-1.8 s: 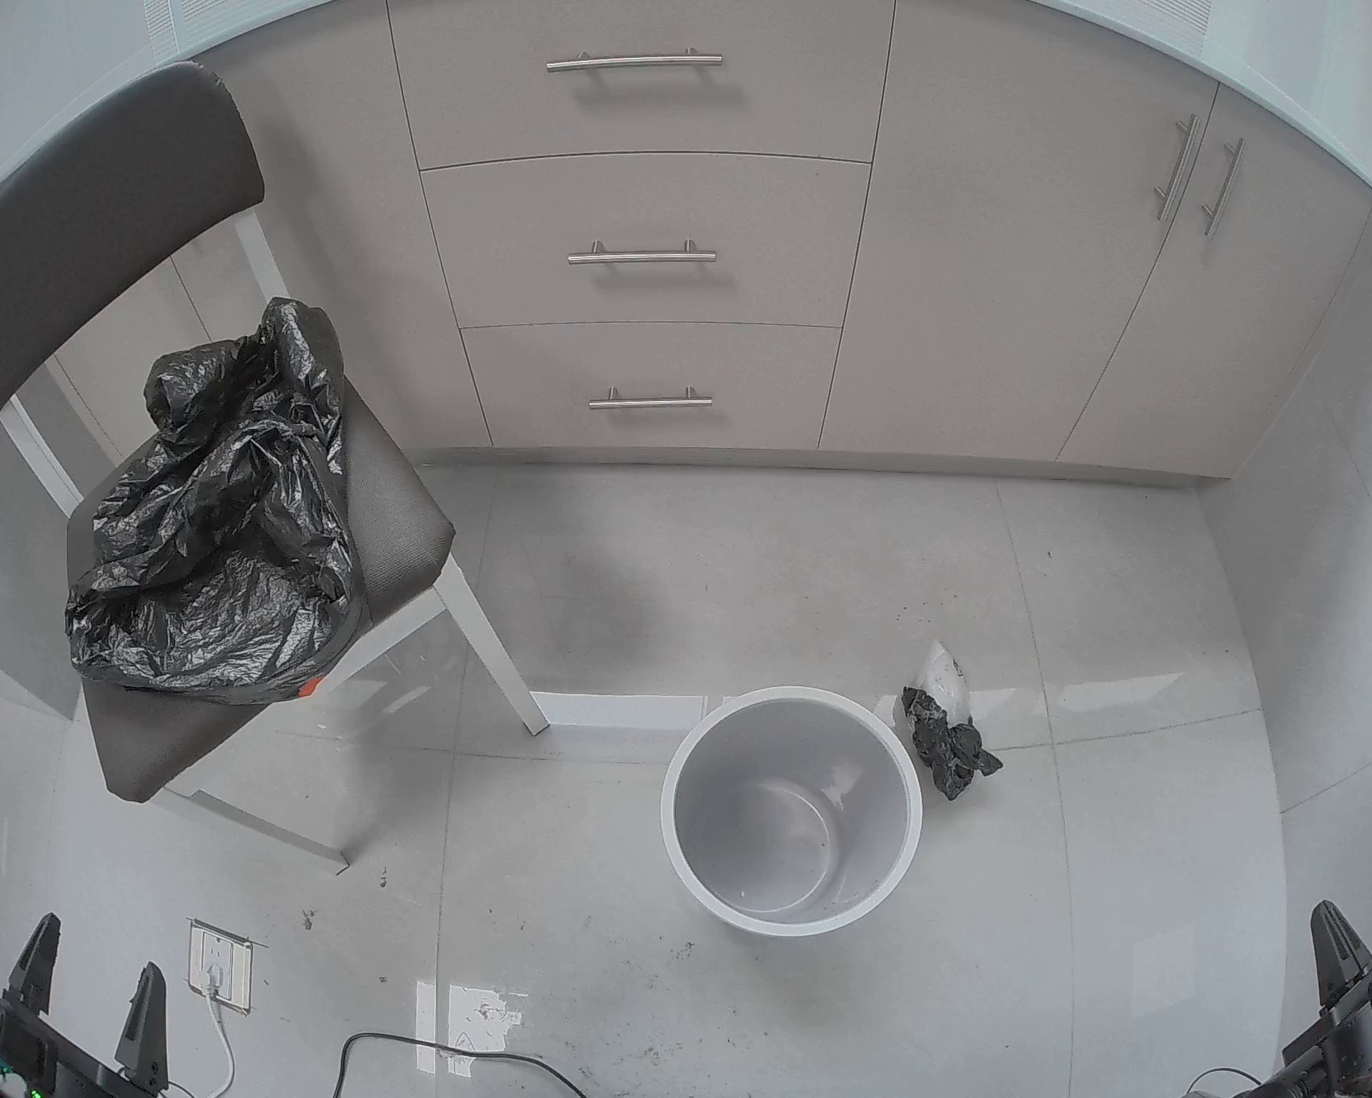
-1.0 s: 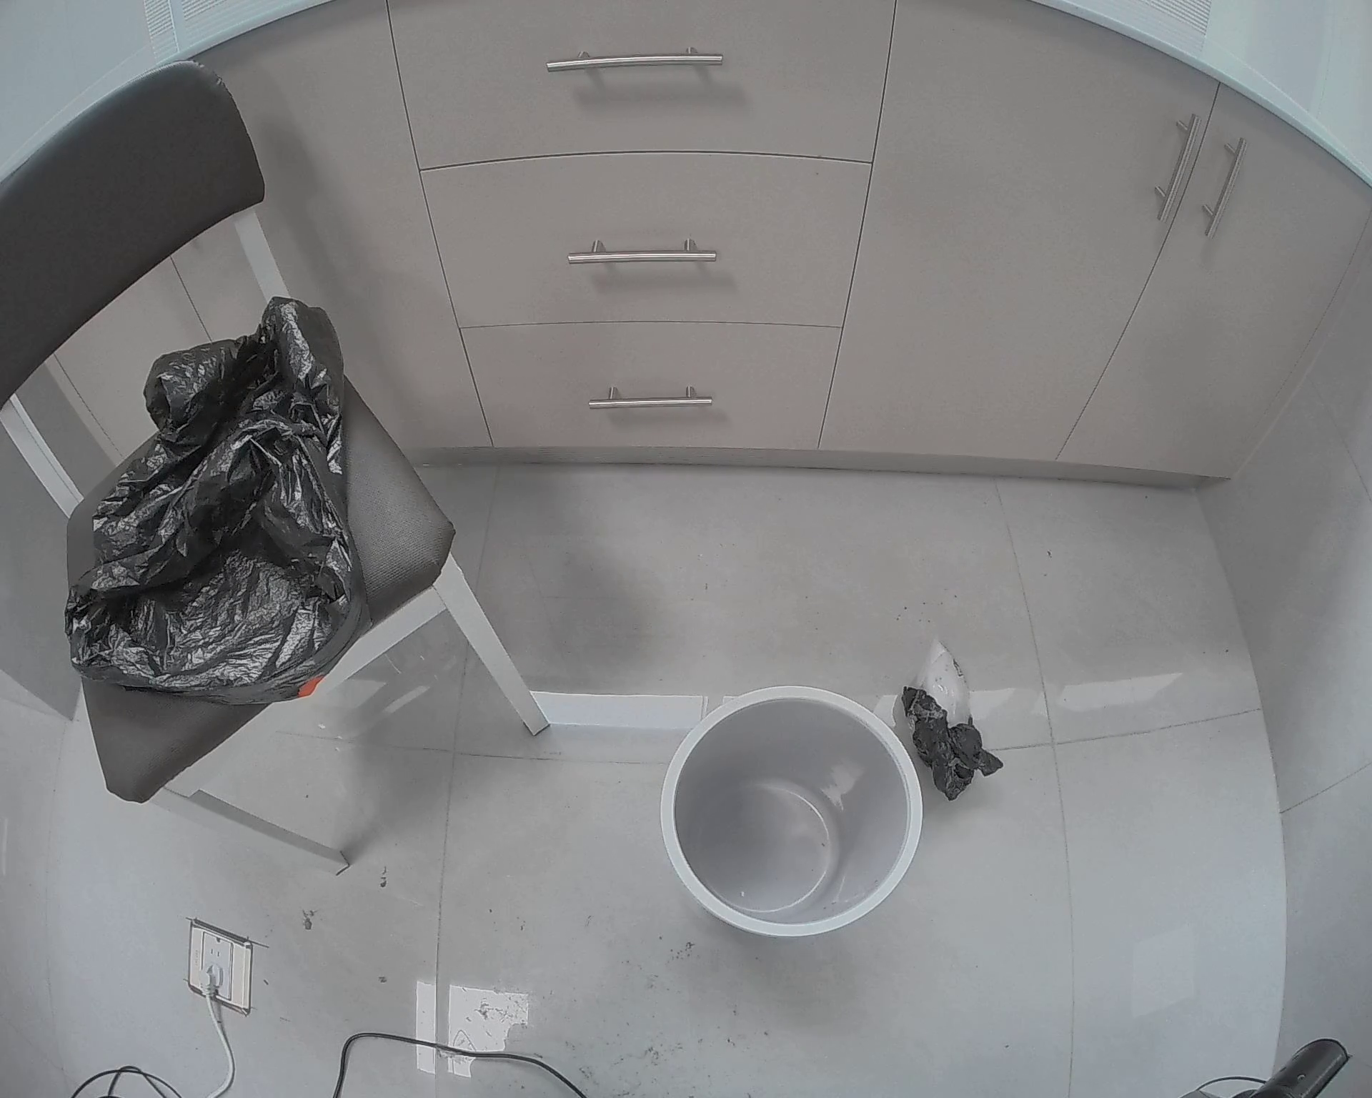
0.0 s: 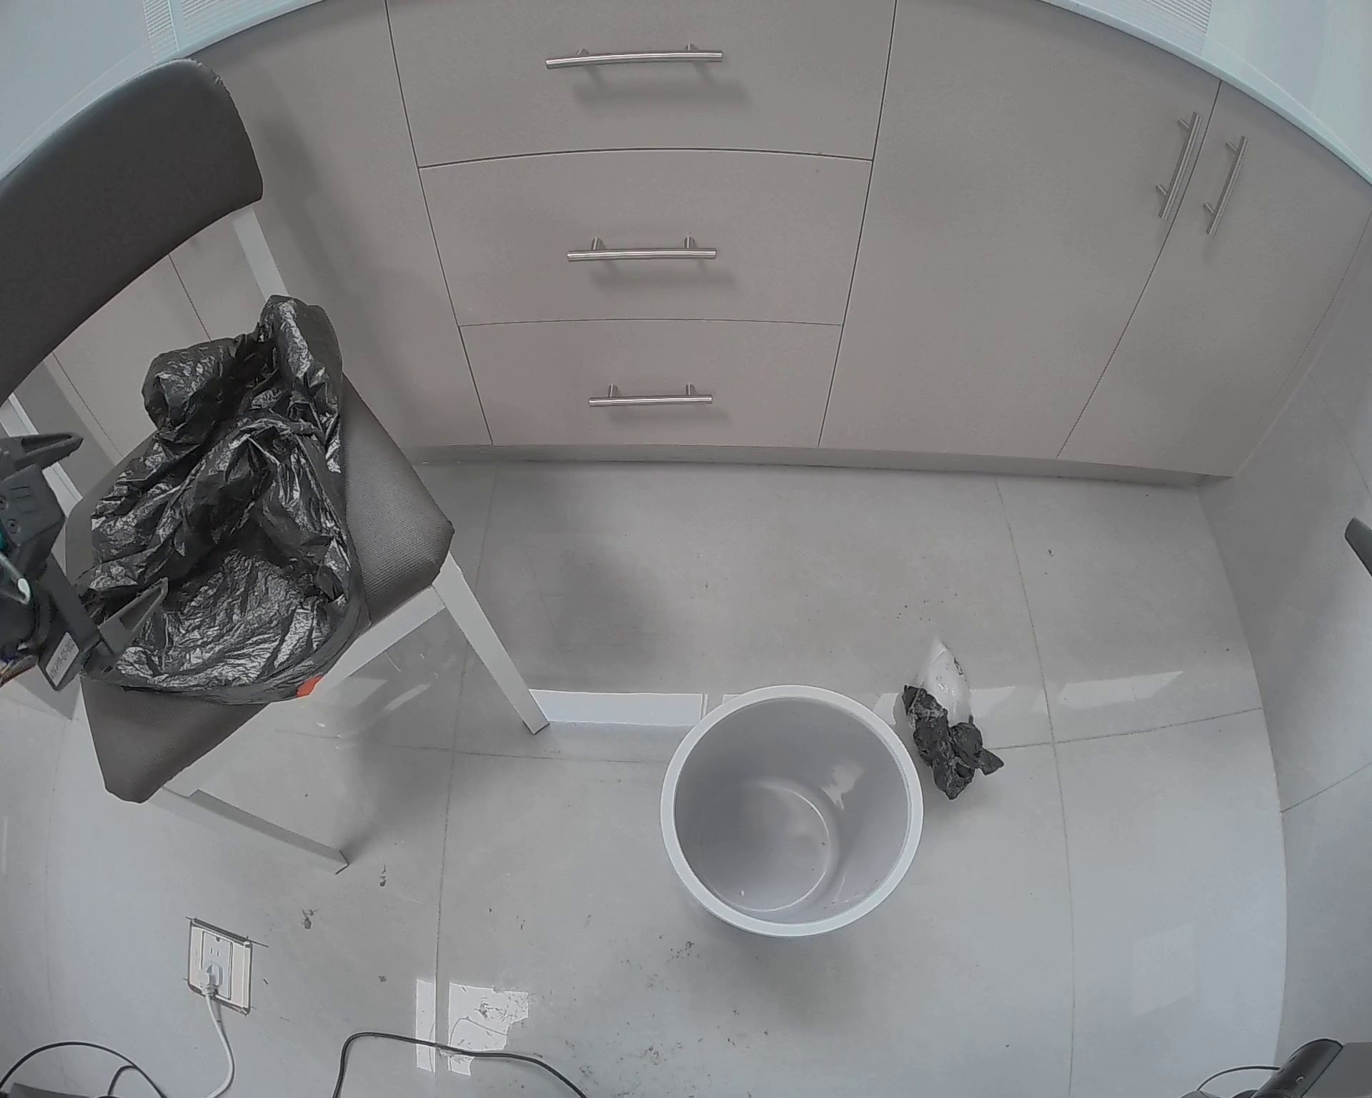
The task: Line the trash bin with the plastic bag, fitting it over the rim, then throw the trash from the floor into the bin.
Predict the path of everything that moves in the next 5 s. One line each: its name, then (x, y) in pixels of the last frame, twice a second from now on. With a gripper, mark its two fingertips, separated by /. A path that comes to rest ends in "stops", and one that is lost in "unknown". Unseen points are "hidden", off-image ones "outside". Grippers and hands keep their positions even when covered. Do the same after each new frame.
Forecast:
robot's left gripper: (81, 448)/(160, 584) (201, 483)/(202, 490) (249, 450)/(268, 514) (242, 417)/(259, 580) (281, 458)/(284, 611) (296, 476)/(294, 623) (319, 492)/(314, 634) (312, 497)/(307, 635) (321, 511)/(315, 646) (318, 519)/(308, 652) (318, 583)/(317, 592)
robot's right gripper: (1356, 521)/(1357, 522) (1340, 542)/(1340, 543) (1329, 552)/(1330, 553) (1323, 561)/(1324, 562) (1319, 568)/(1320, 569) (1313, 580)/(1313, 581) (1306, 586)/(1307, 587) (1299, 592)/(1300, 593) (1296, 595)/(1297, 596) stops

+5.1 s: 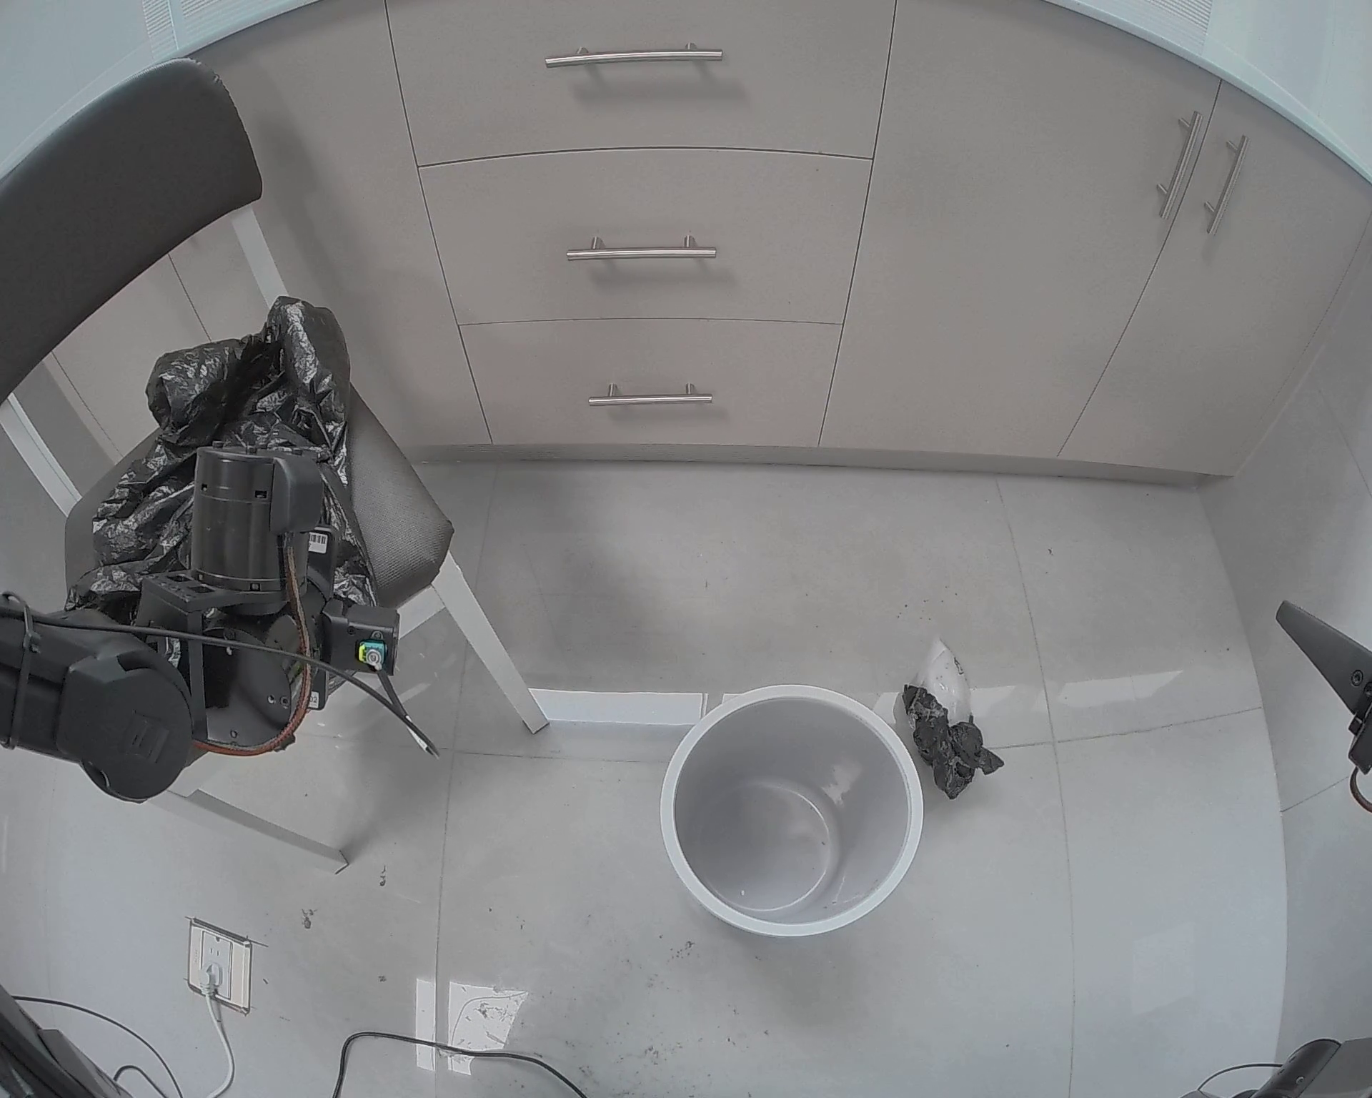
robot's left gripper: (318, 584)/(317, 590) (313, 575)/(313, 581) (304, 557)/(304, 563) (312, 566)/(315, 577) (275, 535)/(381, 631) (139, 563)/(232, 550) (78, 616)/(157, 594) (34, 611)/(103, 601) (59, 618)/(124, 611) (64, 606)/(128, 598) (79, 602)/(120, 597)

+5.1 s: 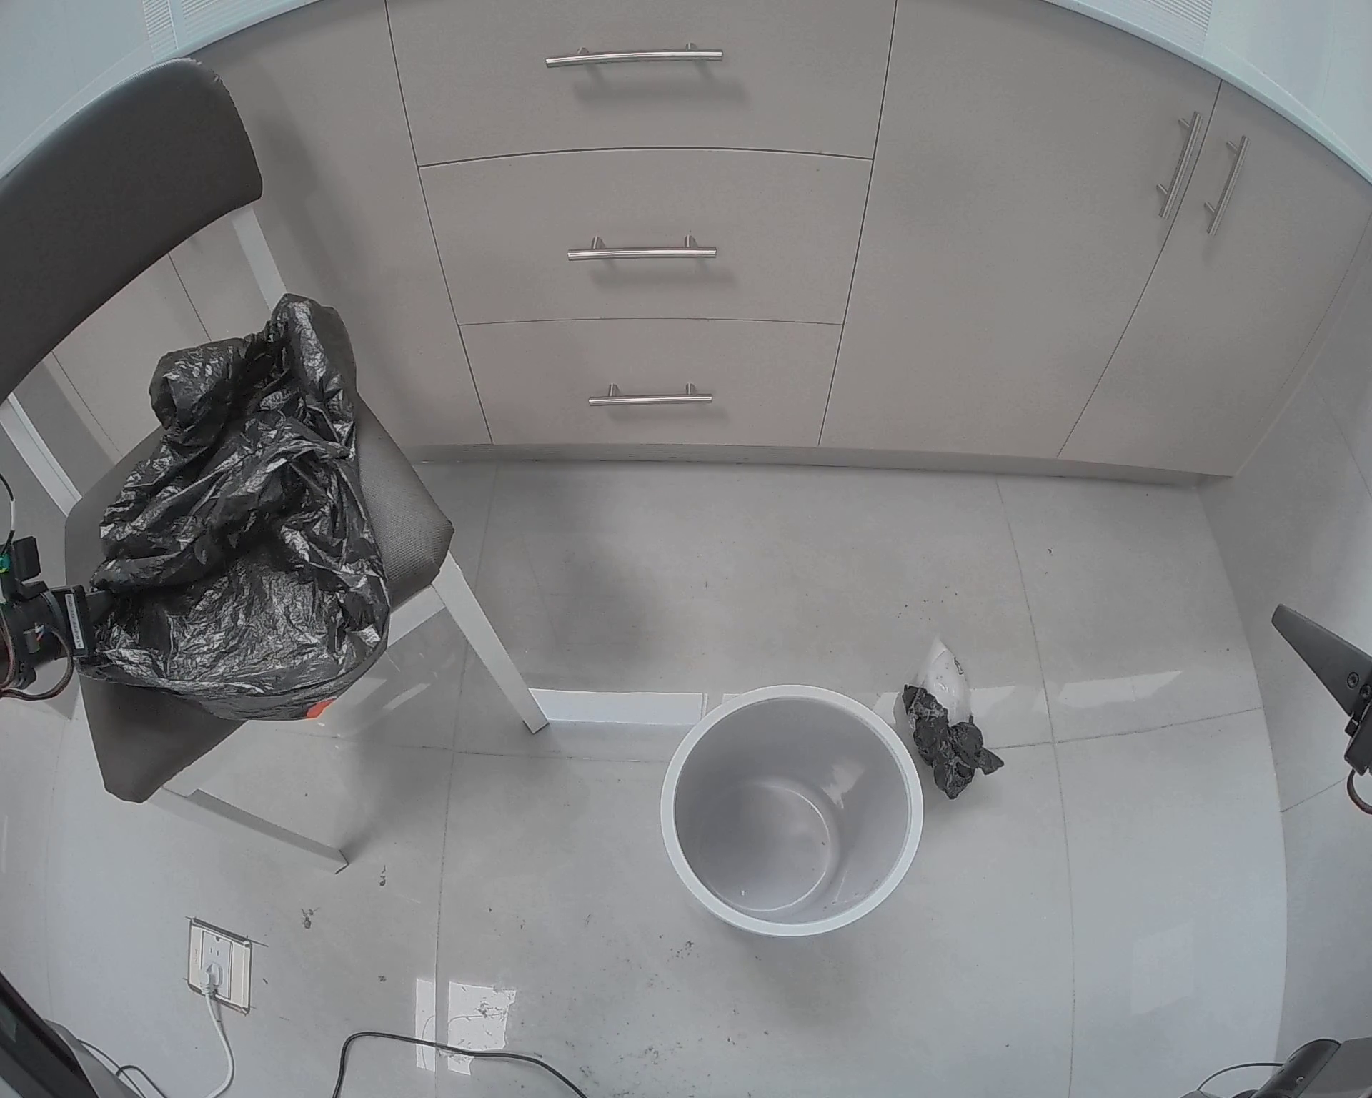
black plastic bag: (242, 528) (302, 513) (359, 541) (410, 579) (458, 561) (472, 553) (505, 584) (507, 574) (504, 551) (502, 551) (524, 566)
robot's left gripper: (92, 601)/(109, 599) (127, 557)/(130, 555) (210, 521)/(212, 519) (228, 520)/(228, 517) (248, 432)/(248, 425) (373, 453)/(375, 445) (404, 471)/(408, 464) stops
robot's right gripper: (1283, 607)/(1284, 607) (1302, 580)/(1303, 581) (1289, 592)/(1289, 593) (1131, 689)/(1147, 667) (852, 896)/(947, 806) (596, 854)/(740, 788) (572, 787)/(708, 751) (609, 747)/(742, 722) (598, 714)/(731, 694) (598, 697)/(729, 680) (665, 686)/(671, 685)

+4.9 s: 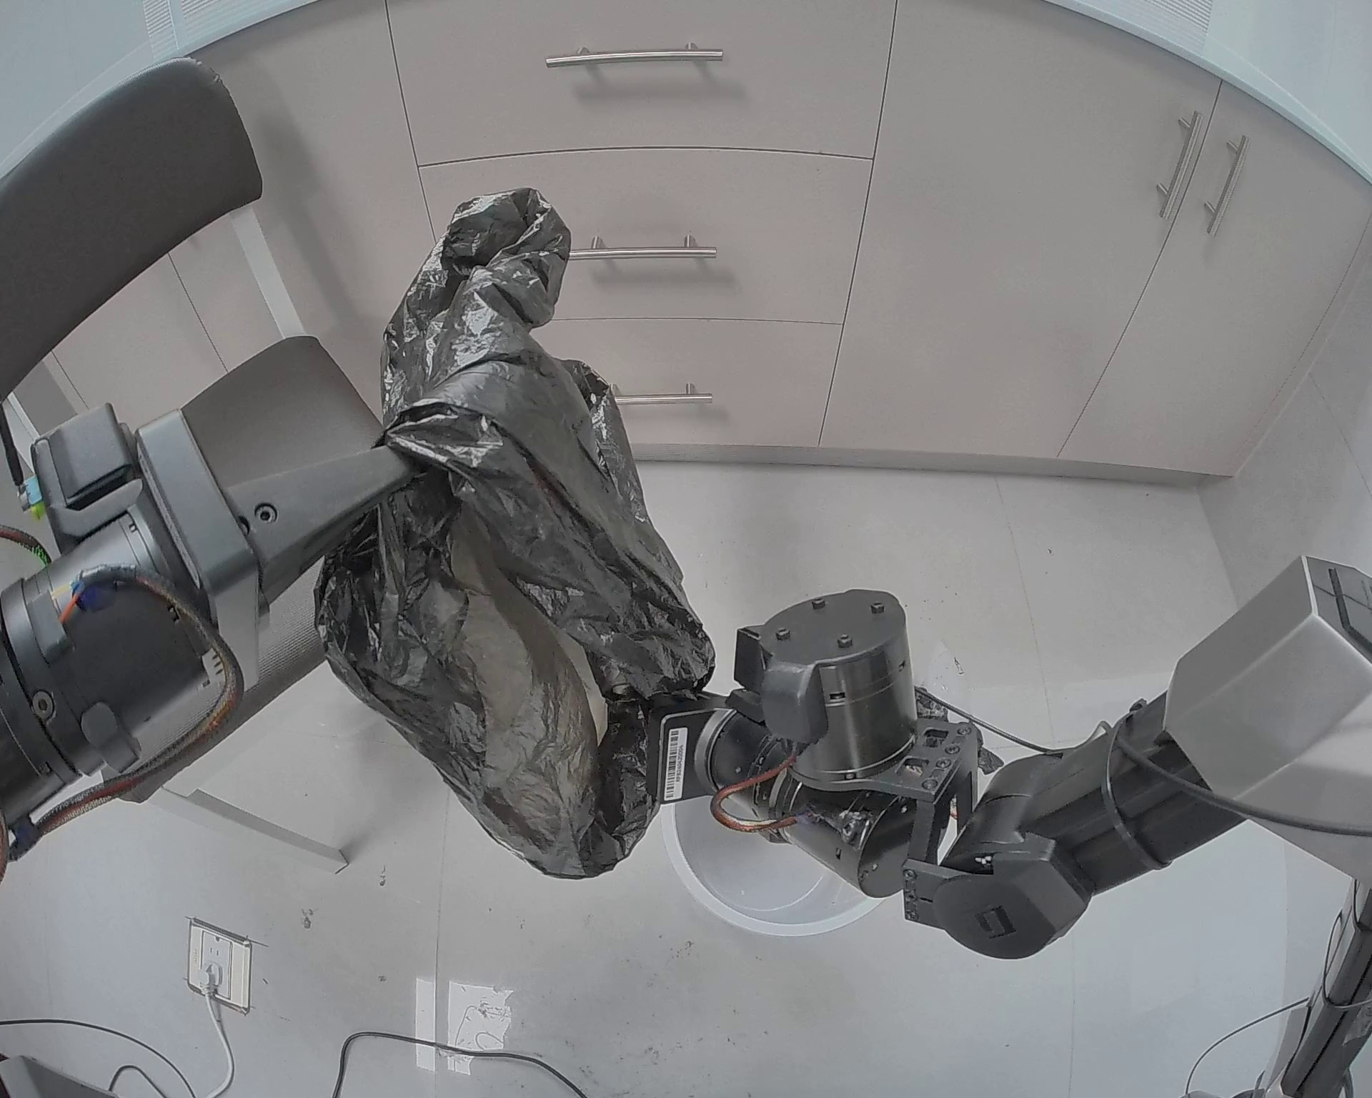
black plastic bag: (508, 551) (589, 627) (685, 703) (797, 801) (836, 858) (827, 911) (810, 881) (819, 920) (815, 901) (800, 886) (792, 873)
robot's left gripper: (406, 473)/(410, 465) (414, 484)/(417, 476) (508, 612)/(512, 608) (614, 754)/(620, 752) (653, 877)/(660, 877) (652, 939)/(658, 939) (663, 958)/(669, 958) (666, 971)/(672, 971) (682, 967)/(689, 966) (678, 963)/(684, 962) (662, 942)/(668, 941)
robot's right gripper: (662, 687)/(672, 686) (710, 688)/(716, 687) (901, 755)/(906, 753) (997, 818)/(1000, 816) (1003, 857)/(1006, 855) (985, 915)/(987, 914) (933, 885)/(936, 885) (940, 921)/(942, 921) (923, 909)/(926, 909) (899, 903)/(902, 903) (889, 872)/(892, 872)

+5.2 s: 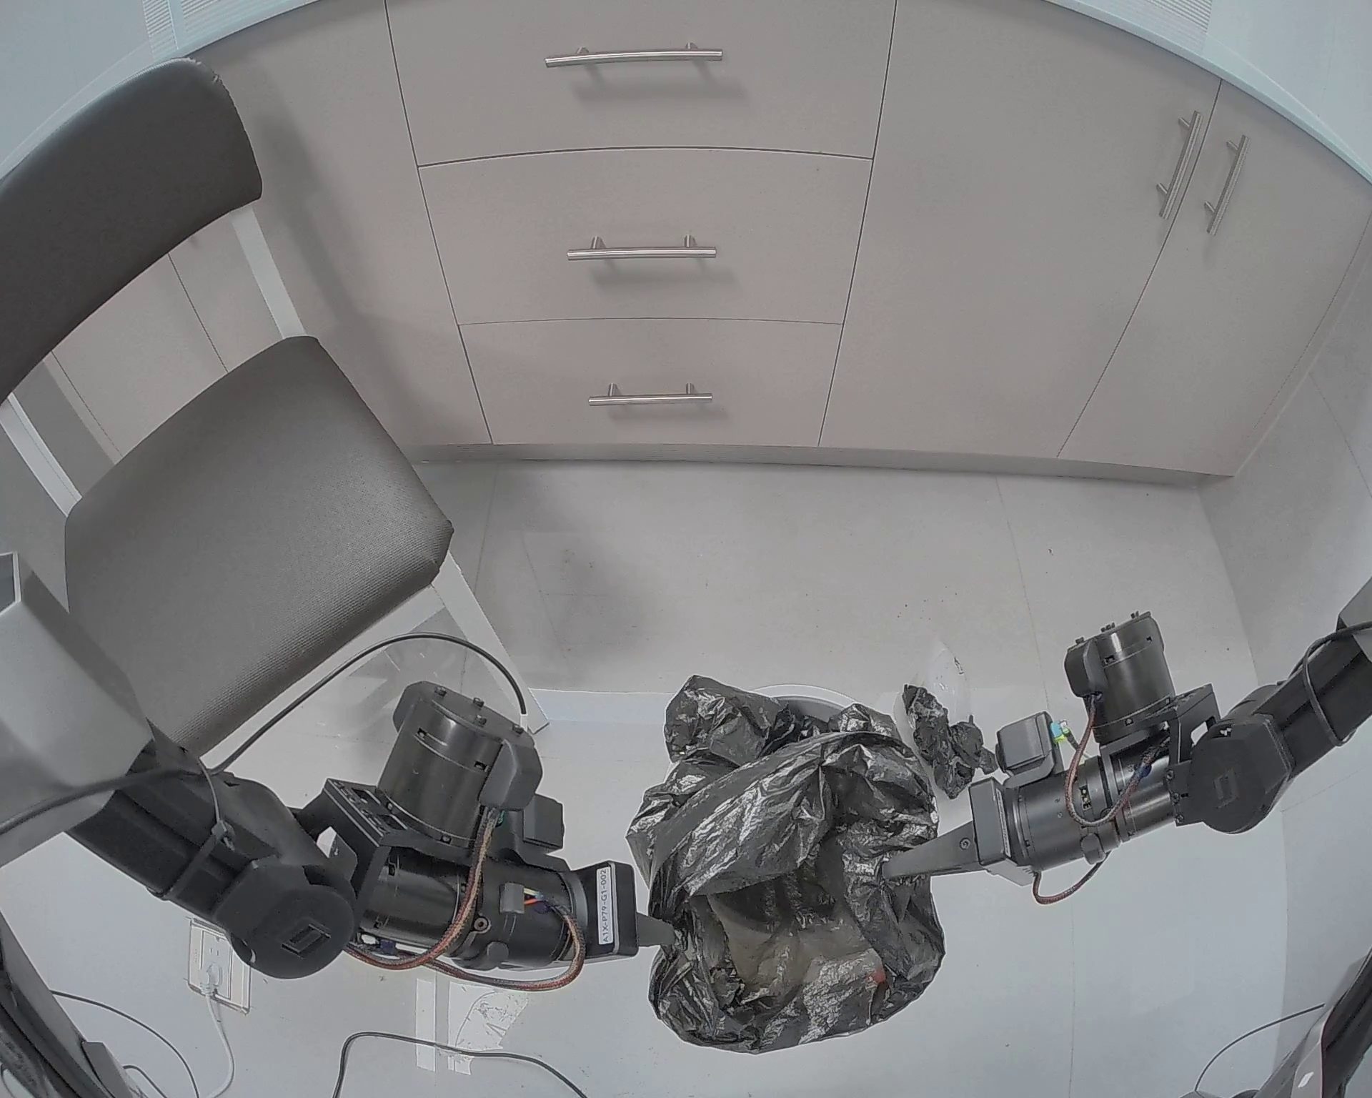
black plastic bag: (789, 869) (798, 869) (800, 866) (823, 861) (827, 857) (831, 852) (832, 849) (832, 847) (829, 845) stops
robot's left gripper: (666, 939)/(672, 938) (670, 917)/(676, 916) (638, 861)/(643, 860) (642, 835)/(647, 834) (646, 837)/(651, 836) (649, 839)/(705, 840) (651, 823)/(774, 869) (662, 821)/(768, 892) (669, 820)/(770, 888) (655, 791)/(761, 847) (622, 761)/(731, 801)
robot's right gripper: (888, 866)/(890, 867) (895, 840)/(897, 841) (919, 814)/(922, 815) (938, 798)/(940, 799) (938, 779)/(941, 780) (937, 761)/(939, 762) (936, 754)/(938, 755) (928, 747)/(931, 749) (914, 735)/(917, 736) stops

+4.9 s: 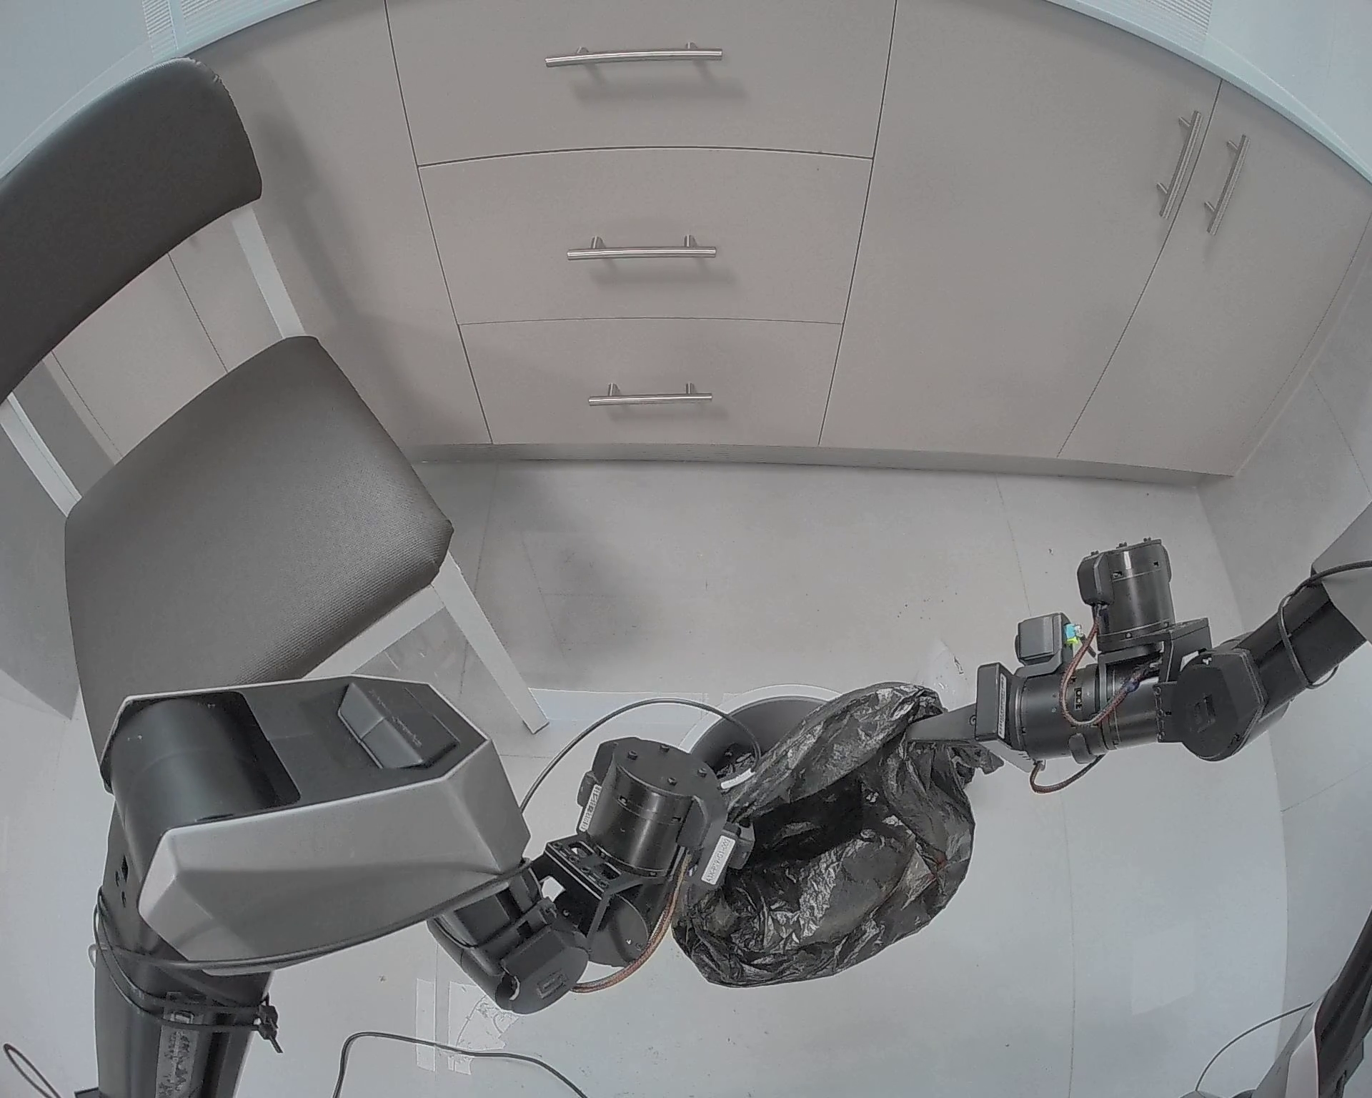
black plastic bag: (821, 841) (815, 835) (809, 831) (804, 828) (798, 824) (792, 820) stops
robot's left gripper: (630, 768)/(739, 812) (607, 746)/(718, 777) (578, 730)/(689, 751) (563, 729)/(672, 746) (561, 734)/(669, 749) (546, 730)/(653, 742) stops
robot's right gripper: (910, 730)/(913, 731) (910, 725)/(913, 725) (907, 729)/(910, 729) (903, 718)/(906, 718) (897, 707)/(900, 707) (888, 691)/(891, 691) (873, 680)/(876, 679) (838, 681)/(898, 675) (826, 693)/(904, 666) (799, 707)/(878, 664) (786, 686)/(866, 646)

